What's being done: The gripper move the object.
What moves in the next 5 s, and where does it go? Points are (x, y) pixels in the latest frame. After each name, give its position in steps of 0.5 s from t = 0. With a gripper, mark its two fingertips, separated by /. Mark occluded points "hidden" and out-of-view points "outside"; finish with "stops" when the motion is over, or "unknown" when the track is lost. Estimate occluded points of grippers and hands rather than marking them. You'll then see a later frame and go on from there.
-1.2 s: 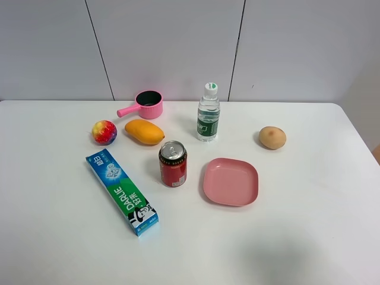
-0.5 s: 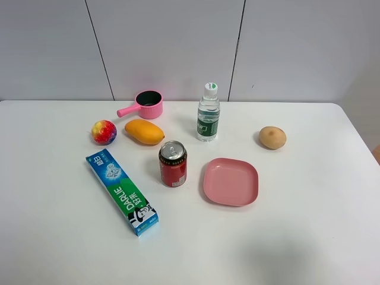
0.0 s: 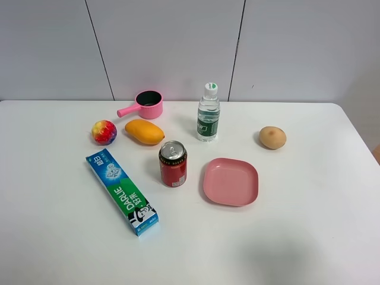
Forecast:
multicolored dimpled ball: (104, 132) (104, 132) (104, 132) (104, 132) (104, 132) (105, 132) (99, 132) (147, 81) (233, 97) (300, 158) (283, 166)
black robot gripper: outside (8, 96)/(5, 86) (72, 103)/(70, 93) (100, 121)/(99, 110) (107, 132)/(109, 119) (109, 139)/(113, 125) (105, 142)/(108, 127) (157, 95)/(151, 66) (250, 114)/(244, 82) (321, 181)/(321, 155) (297, 190)/(294, 170)

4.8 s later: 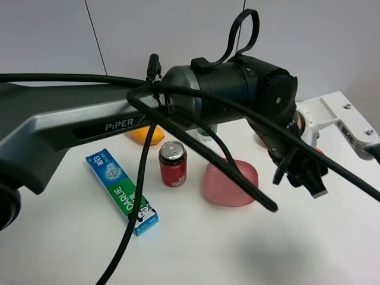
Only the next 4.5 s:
multicolored dimpled ball: (307, 164) (257, 168) (226, 173) (222, 178) (220, 181) (220, 181) (218, 183) stops
black robot gripper: (321, 194)/(322, 169) (271, 187)/(263, 170) (243, 179)/(228, 171) (245, 170)/(230, 170) (247, 164)/(231, 170) outside outside outside outside outside

